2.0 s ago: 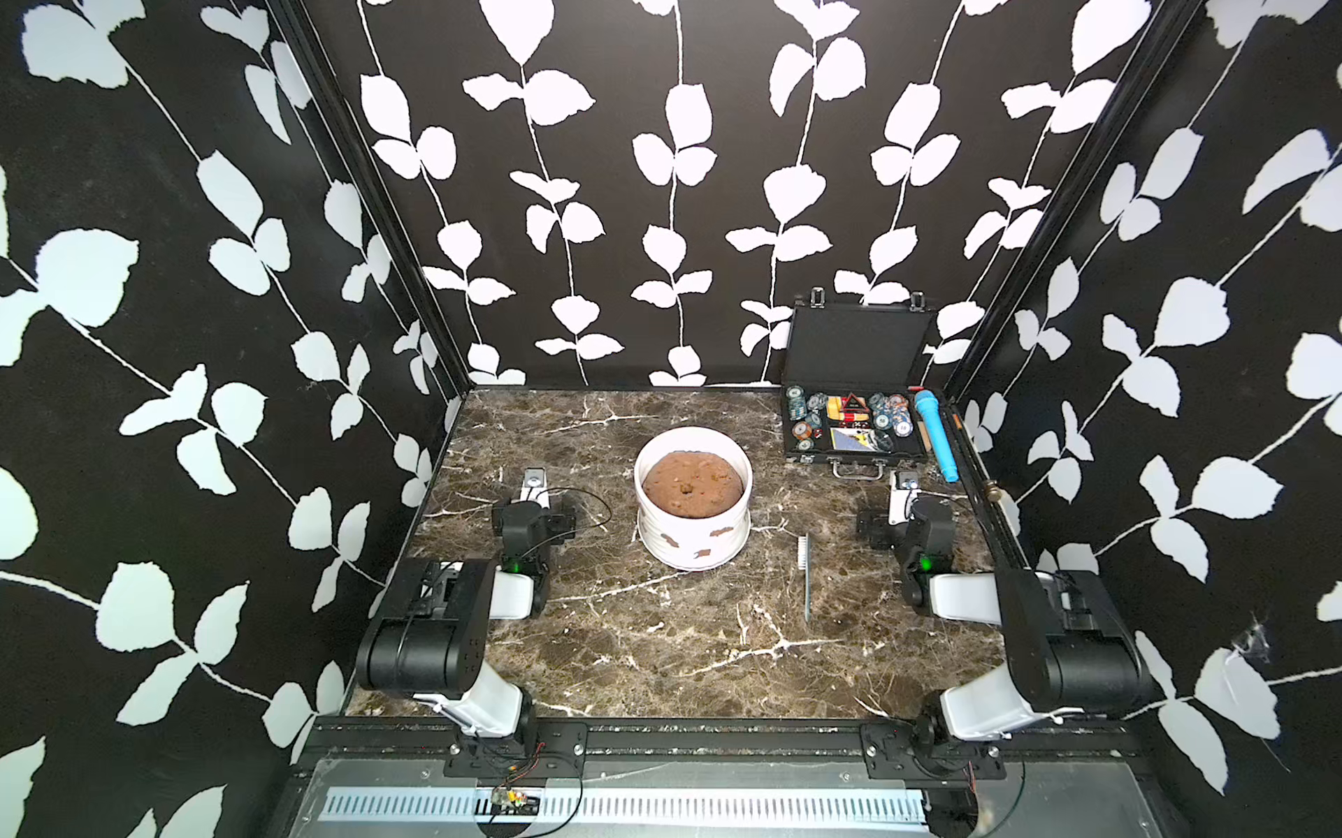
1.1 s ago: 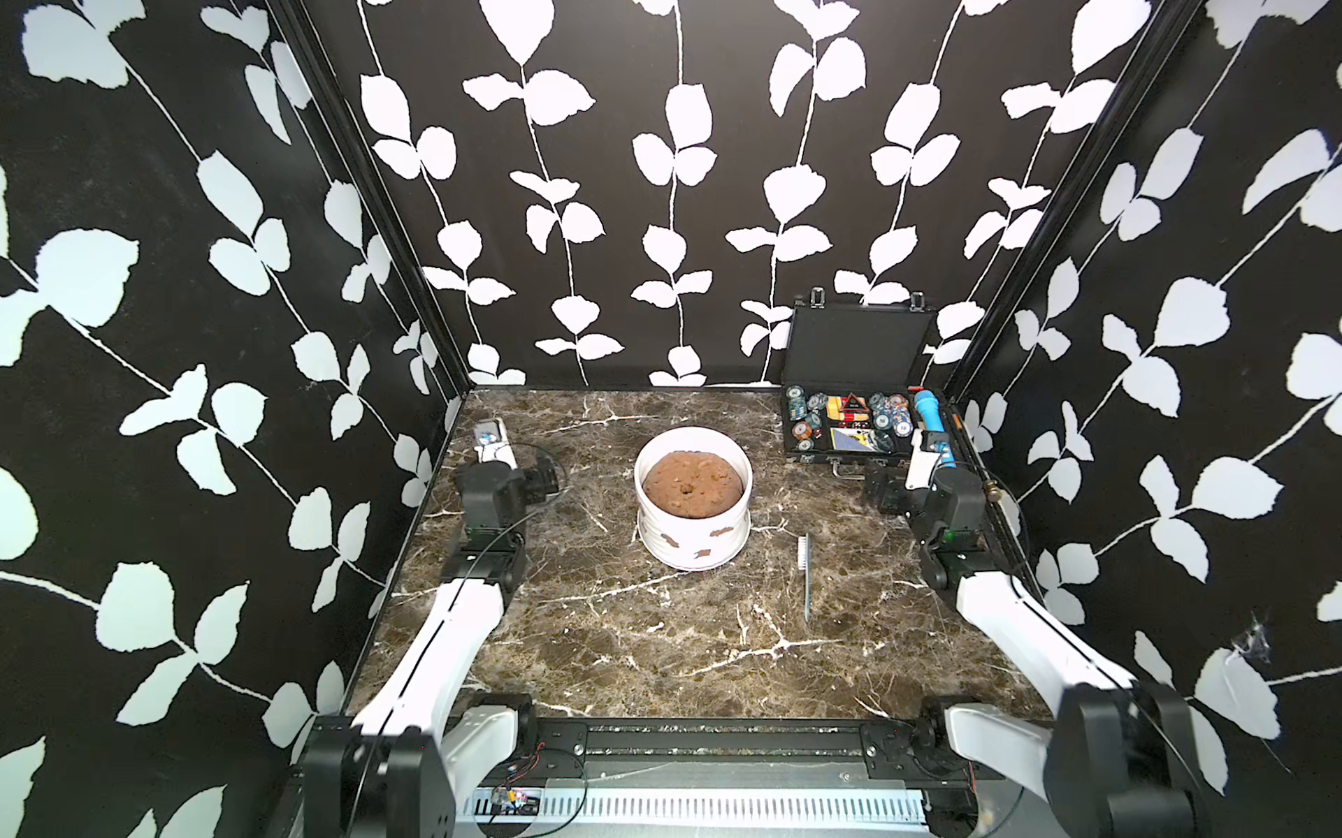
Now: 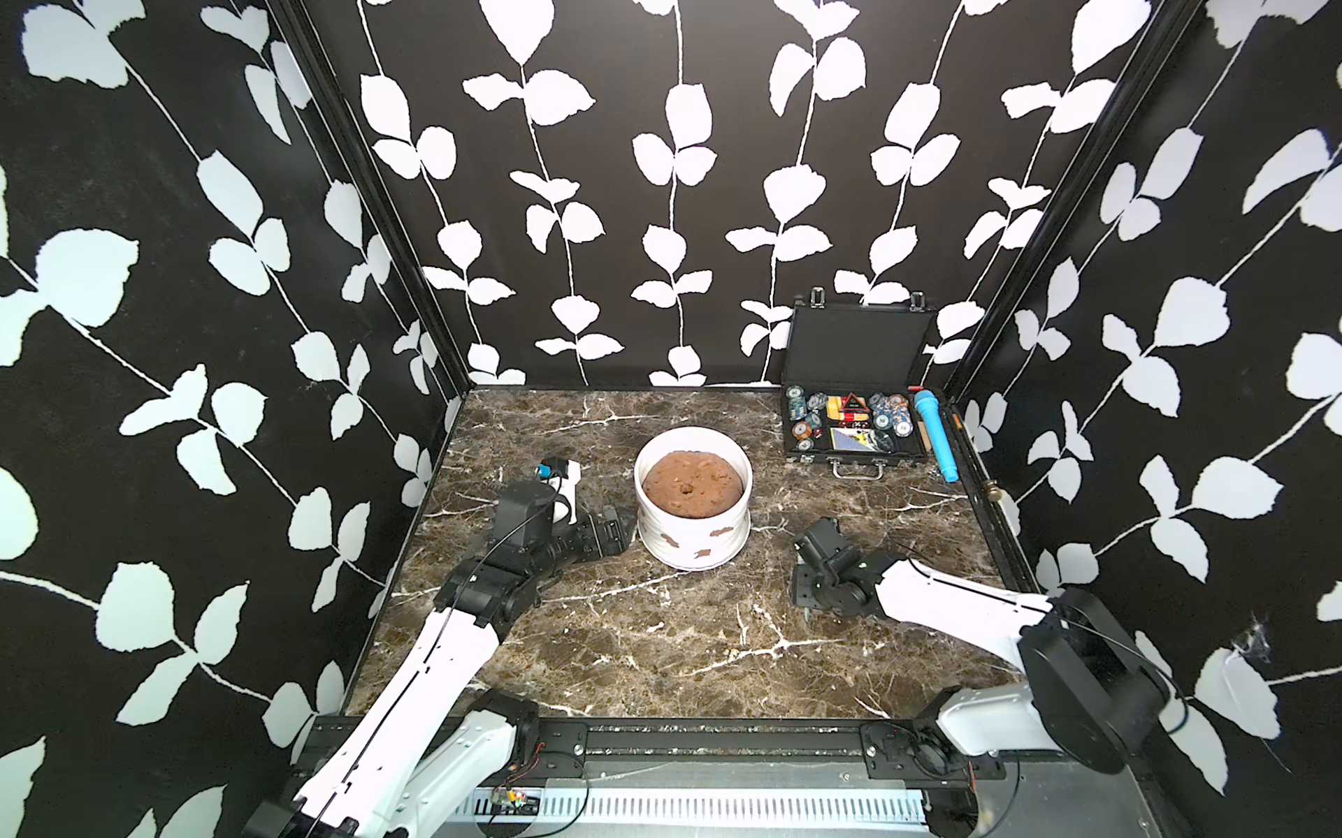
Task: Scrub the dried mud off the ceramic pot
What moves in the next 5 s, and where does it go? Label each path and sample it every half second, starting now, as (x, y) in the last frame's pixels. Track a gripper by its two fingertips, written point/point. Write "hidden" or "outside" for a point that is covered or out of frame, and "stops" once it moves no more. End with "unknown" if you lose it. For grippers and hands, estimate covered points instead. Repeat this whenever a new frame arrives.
teal scrub brush: (805, 576) (805, 576) (811, 555) (790, 519) (770, 503) (770, 503) (770, 503) (770, 501) (770, 492) (761, 488) (759, 486)
left gripper: (629, 524)/(629, 545) (633, 524)/(633, 545) (662, 510)/(654, 538) (691, 497)/(669, 523) (720, 495)/(701, 526) (723, 484)/(711, 526) (724, 483)/(716, 523) (727, 490)/(722, 509) (728, 489)/(725, 500) stops
right gripper: (795, 601)/(816, 601) (801, 603)/(812, 603) (811, 583)/(819, 582) (804, 538)/(809, 531) (790, 517)/(794, 507) (789, 516)/(793, 505) (788, 515)/(793, 504) (788, 514)/(793, 501) (787, 538)/(801, 489) (805, 497)/(824, 469) (784, 497)/(793, 457)

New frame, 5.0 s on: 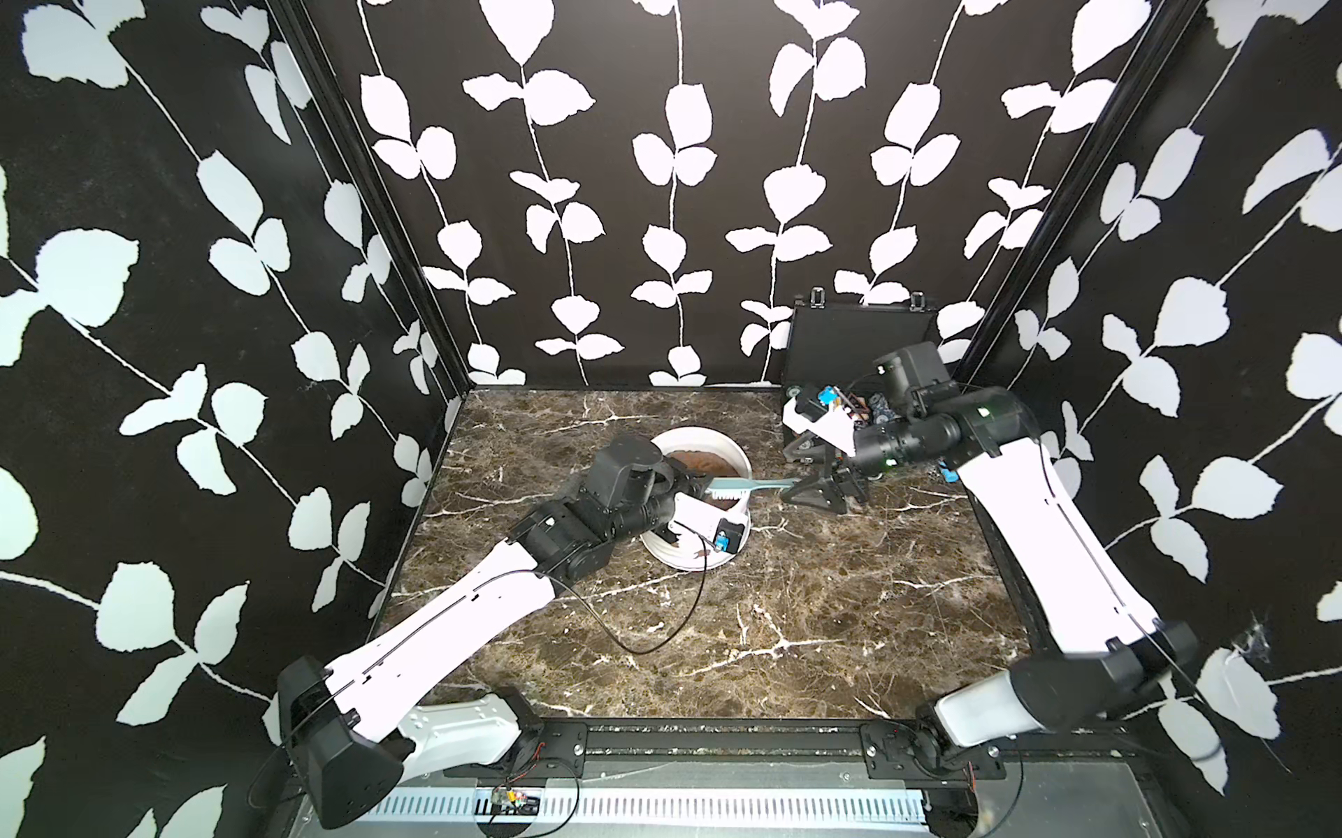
teal scrub brush: (759, 486) (761, 486) (759, 488) (755, 494) (755, 494) (770, 500) (774, 524) (754, 552) (742, 553) stops
left gripper: (719, 484)/(717, 497) (721, 484)/(719, 497) (721, 484)/(719, 497) (719, 484)/(717, 497) (719, 480)/(715, 499) (706, 461)/(695, 530) (675, 493)/(654, 534) (662, 509)/(632, 532) (667, 505)/(635, 526) (665, 493)/(632, 515) (665, 487)/(631, 506)
right gripper: (782, 497)/(791, 457) (765, 499)/(774, 459) (761, 509)/(767, 463) (755, 505)/(761, 484) (755, 503)/(761, 490) (775, 508)/(782, 498) (782, 533)/(786, 522) (757, 560)/(761, 546) (744, 561)/(749, 547) stops

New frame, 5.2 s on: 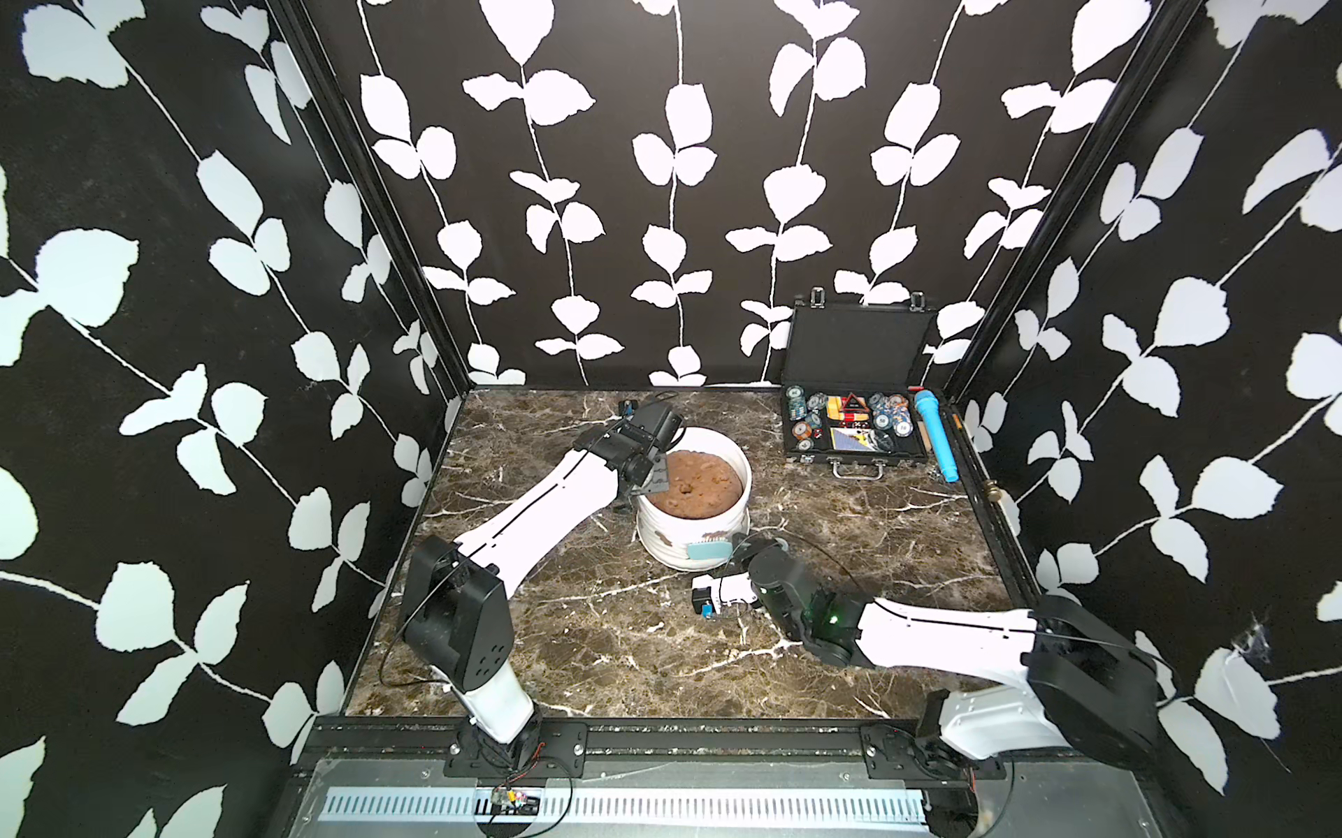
teal scrub brush: (738, 549) (734, 543) (744, 540) (746, 543) (744, 539) (764, 548) (726, 554) (720, 553) (747, 551) (742, 544) (687, 537)
right gripper: (736, 555)/(740, 541) (732, 549)/(736, 534) (746, 546)/(750, 531) (748, 550)/(752, 535) (741, 545)/(746, 530) (761, 554)/(765, 539) (725, 560)/(729, 546) (718, 559)/(722, 545) (745, 558)/(749, 543) (742, 550)/(746, 536) (692, 543)/(696, 530)

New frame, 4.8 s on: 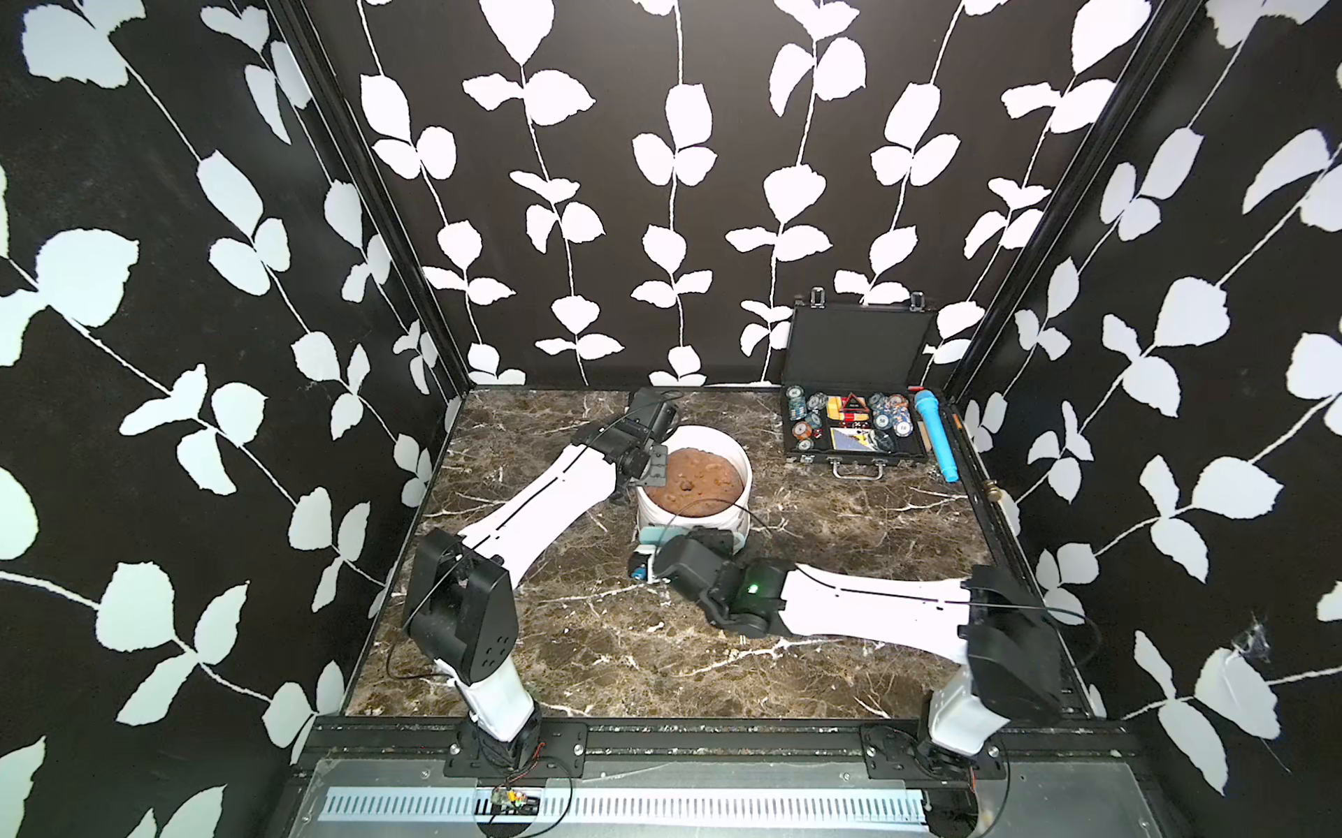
teal scrub brush: (690, 536) (684, 538) (712, 559) (711, 554) (687, 543) (688, 550) (719, 557) (708, 552) (740, 563) (760, 559) (779, 545)
right gripper: (694, 543)/(698, 530) (688, 545)/(692, 530) (716, 564)/(720, 549) (712, 559)/(717, 545) (689, 549)/(693, 534) (688, 557)/(692, 542) (719, 563)/(723, 548) (708, 558)/(712, 544) (740, 569)/(744, 554) (762, 567)/(766, 552) (783, 554)/(787, 540)

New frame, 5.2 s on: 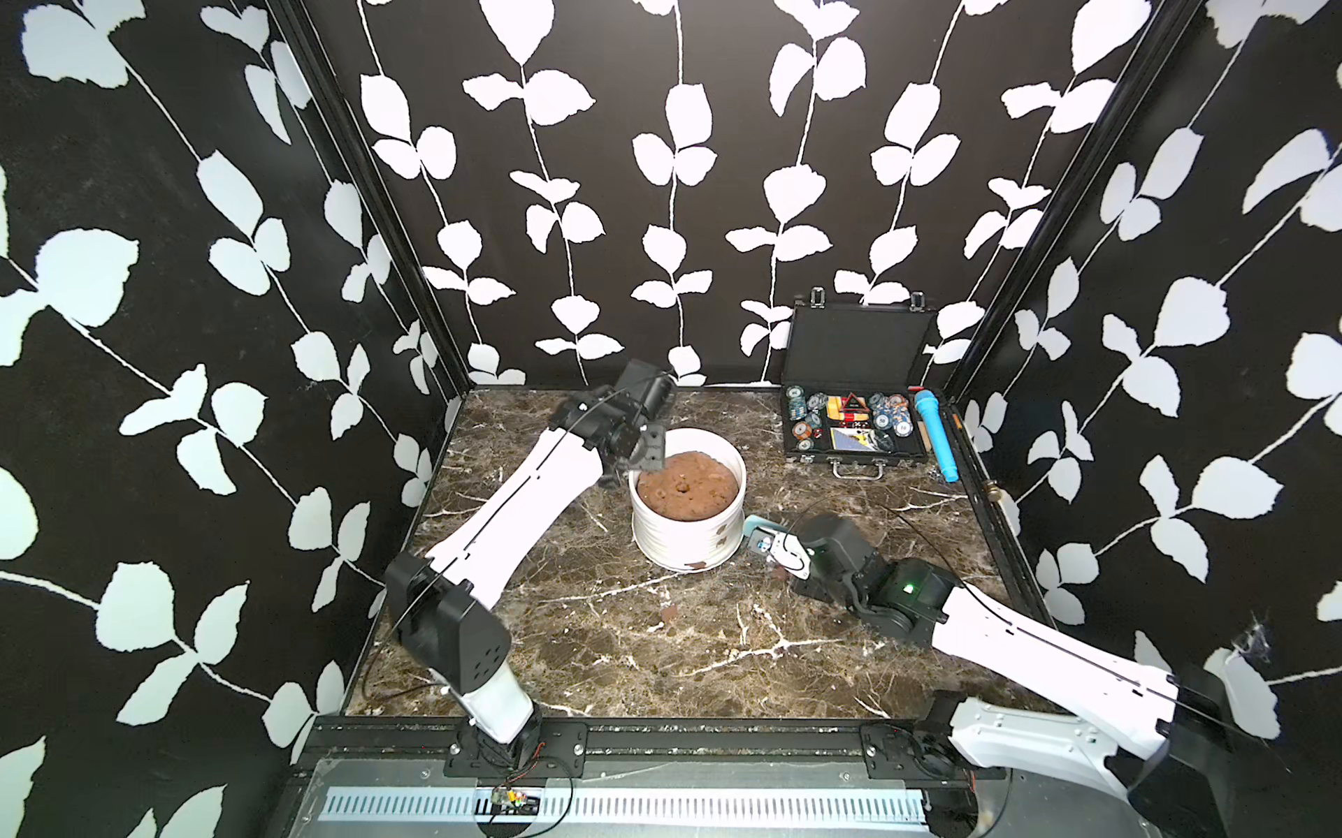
teal scrub brush: (788, 538) (793, 534) (787, 539) (758, 569) (733, 569) (741, 567) (749, 565) (740, 566) (721, 569) stops
left gripper: (658, 467)/(623, 473) (686, 501)/(643, 516) (676, 514)/(650, 523) (687, 505)/(658, 517) stops
right gripper: (793, 547)/(797, 534) (799, 544)/(803, 532) (793, 549)/(797, 536) (762, 576)/(766, 563) (737, 576)/(742, 561) (745, 573)/(749, 559) (752, 571)/(756, 556) (742, 572)/(746, 558) (723, 576)/(727, 561) stops

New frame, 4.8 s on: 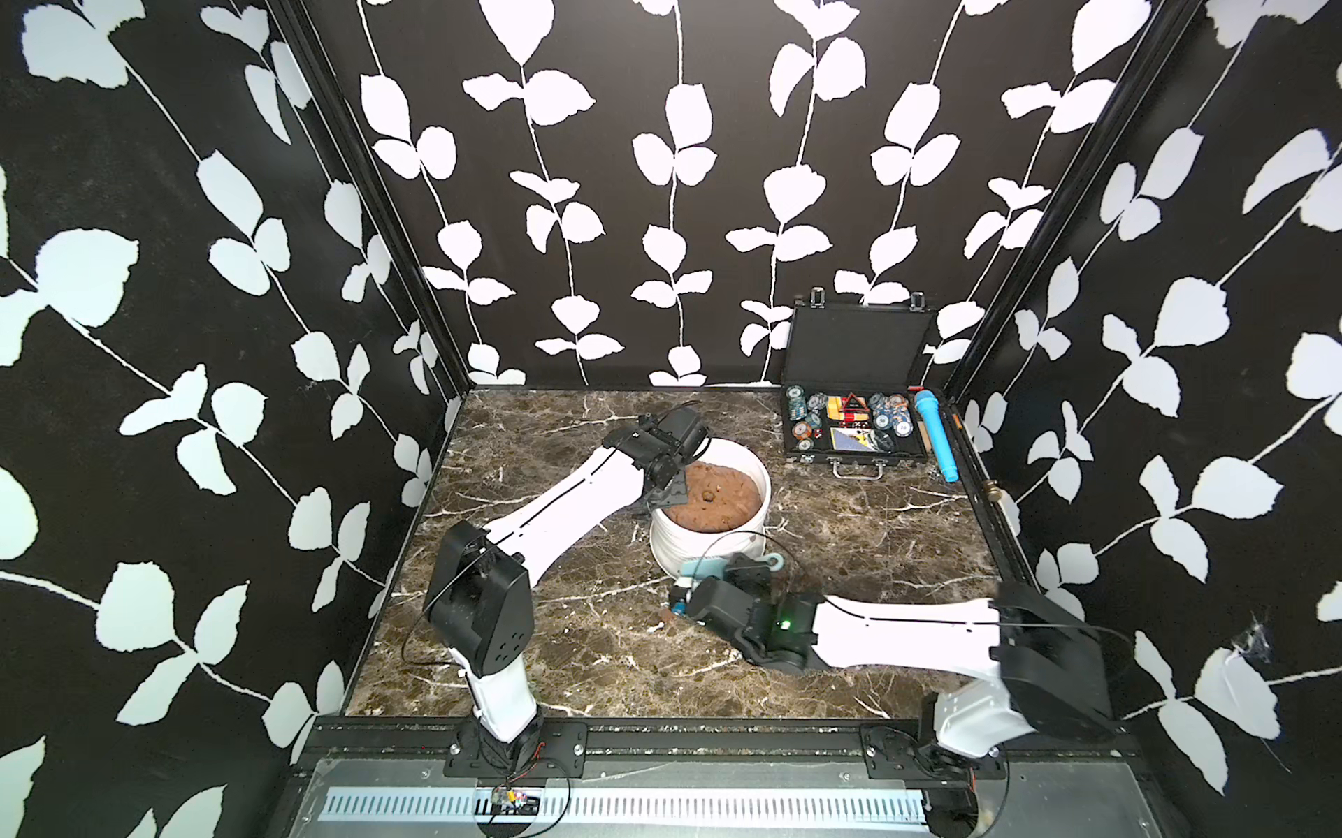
teal scrub brush: (732, 566) (721, 564) (772, 568) (768, 560) (769, 571) (764, 572) (761, 568) (763, 564) (759, 562) (724, 570) (742, 572)
left gripper: (679, 501)/(656, 509) (677, 497)/(652, 505) (677, 499)/(654, 505) (677, 499)/(658, 501) (671, 489)/(657, 487) (669, 480)/(652, 476) (665, 478)/(629, 483) (690, 505)/(646, 523) (680, 517)/(656, 528) (688, 511)/(663, 522) (688, 508)/(663, 518)
right gripper: (734, 572)/(738, 557) (723, 570)/(728, 555) (774, 574)/(778, 559) (772, 568)/(776, 553) (774, 578)/(778, 565) (768, 578)/(772, 566) (765, 574)/(770, 562) (767, 570)/(772, 558) (763, 568)/(768, 555) (728, 576)/(732, 561) (746, 579)/(750, 565)

